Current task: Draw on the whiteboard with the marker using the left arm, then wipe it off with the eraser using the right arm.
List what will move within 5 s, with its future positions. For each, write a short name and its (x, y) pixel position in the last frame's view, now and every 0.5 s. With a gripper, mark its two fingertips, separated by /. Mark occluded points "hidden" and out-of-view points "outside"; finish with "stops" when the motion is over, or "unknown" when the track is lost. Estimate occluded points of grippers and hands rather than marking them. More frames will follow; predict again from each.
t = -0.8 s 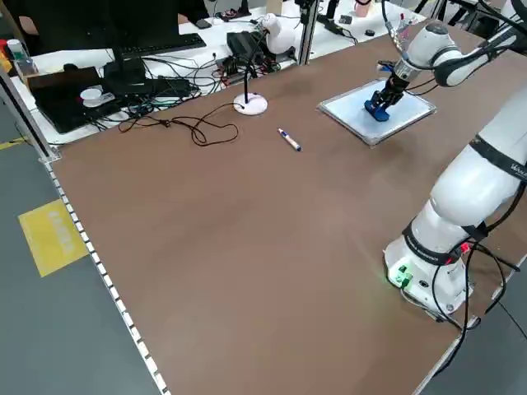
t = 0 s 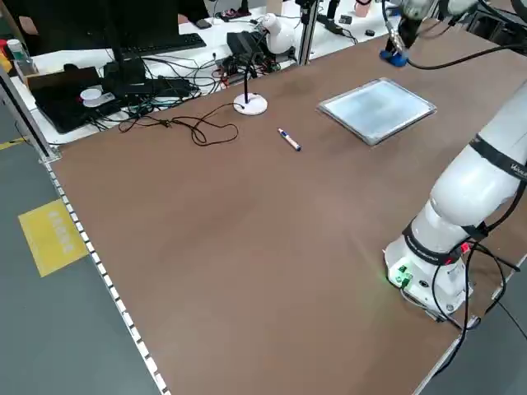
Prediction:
blue eraser: (393, 58) (408, 49) (424, 40) (439, 31) (448, 44) (448, 54) (444, 64) (441, 67) stops
robot gripper: (390, 56)/(397, 54) (405, 47)/(412, 46) (421, 38)/(428, 37) (437, 30)/(443, 28) (445, 42)/(451, 40) (446, 53)/(452, 51) (441, 63)/(447, 61) (437, 65)/(445, 63) (437, 54)/(447, 51) (436, 44)/(448, 39) (436, 33)/(449, 27)

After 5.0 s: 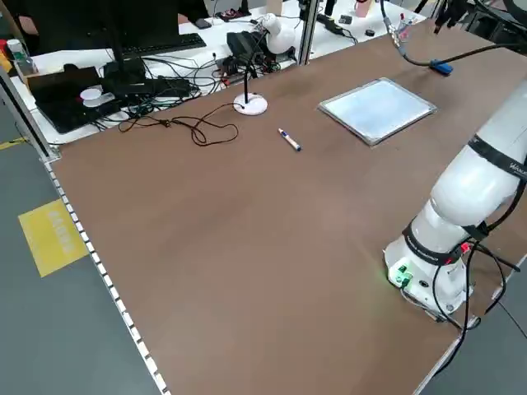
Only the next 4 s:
robot gripper: (436, 33)/(449, 27) (437, 30)/(450, 27) (437, 27)/(451, 26) (438, 24)/(451, 25) (438, 21)/(452, 23) stops

